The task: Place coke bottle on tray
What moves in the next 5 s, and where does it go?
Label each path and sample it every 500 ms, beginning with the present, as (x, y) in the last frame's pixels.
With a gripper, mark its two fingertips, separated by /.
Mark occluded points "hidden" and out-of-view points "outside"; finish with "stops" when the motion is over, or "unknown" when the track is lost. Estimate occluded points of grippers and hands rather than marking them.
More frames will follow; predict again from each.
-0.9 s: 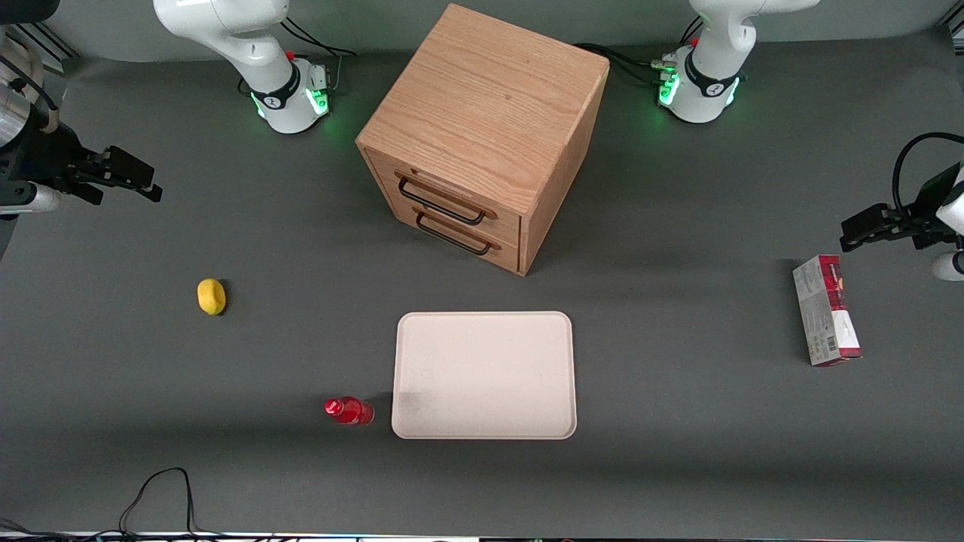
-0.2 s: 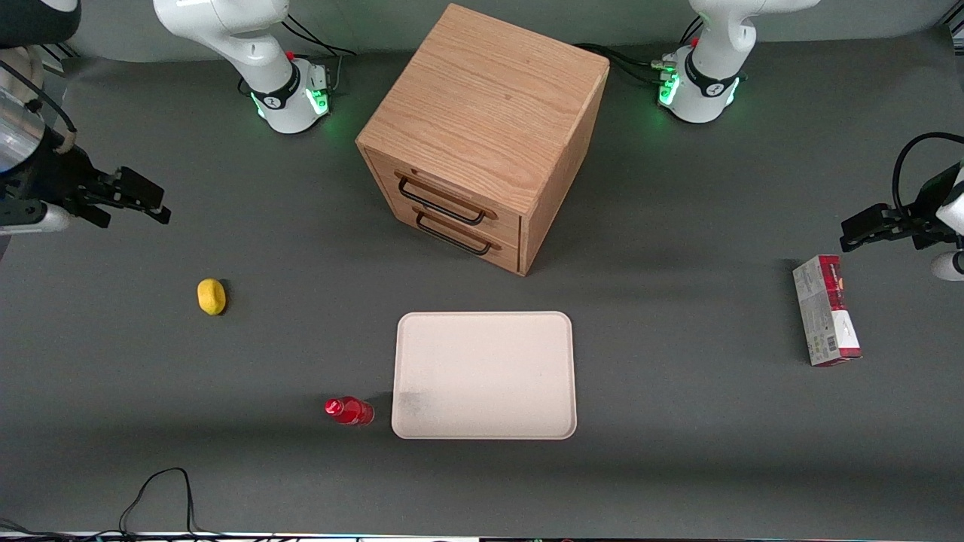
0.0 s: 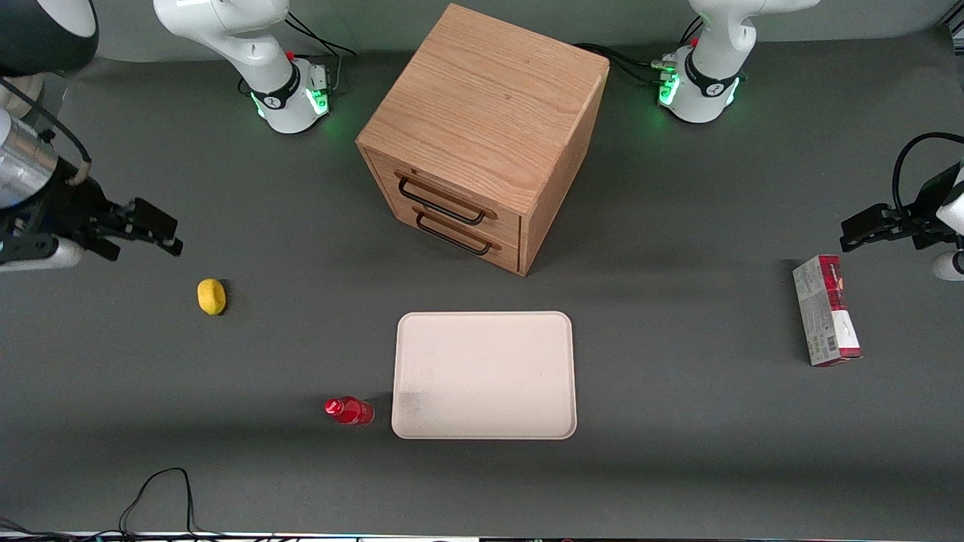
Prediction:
red coke bottle: (349, 411) (349, 411) (349, 411) (349, 411) (349, 411) (339, 409) (308, 403) (317, 390) (377, 382) (392, 394) (400, 398)
gripper: (120, 254)/(177, 250) (187, 343)/(245, 339) (283, 400)/(335, 391) (311, 414)/(358, 404) (317, 412)/(362, 401) (326, 410)/(350, 404) (317, 415)/(336, 413) (281, 379)/(302, 380) (358, 366)/(378, 368) (379, 385)/(397, 388) (389, 392)/(407, 394)

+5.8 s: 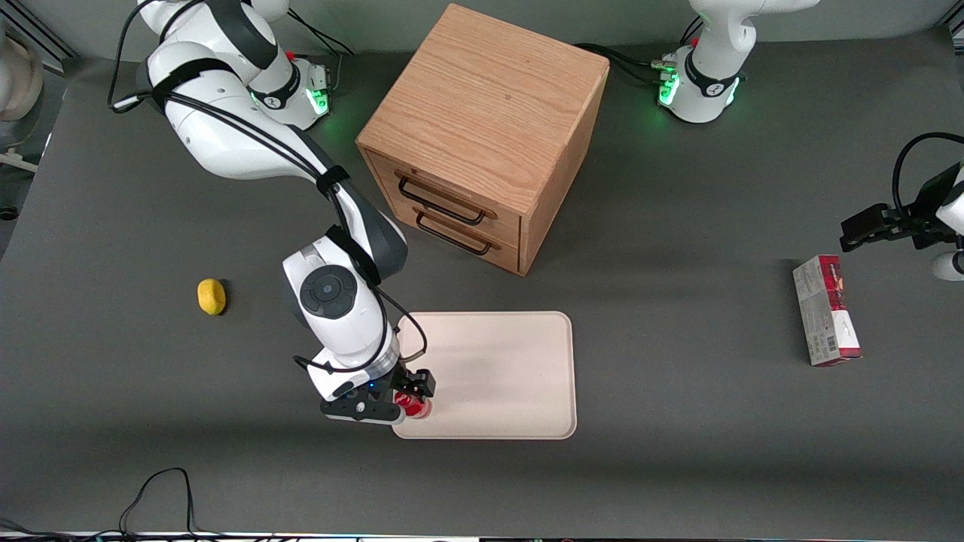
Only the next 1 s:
gripper: (380, 395)/(421, 399) (317, 349)/(369, 349) (144, 246)/(199, 240)

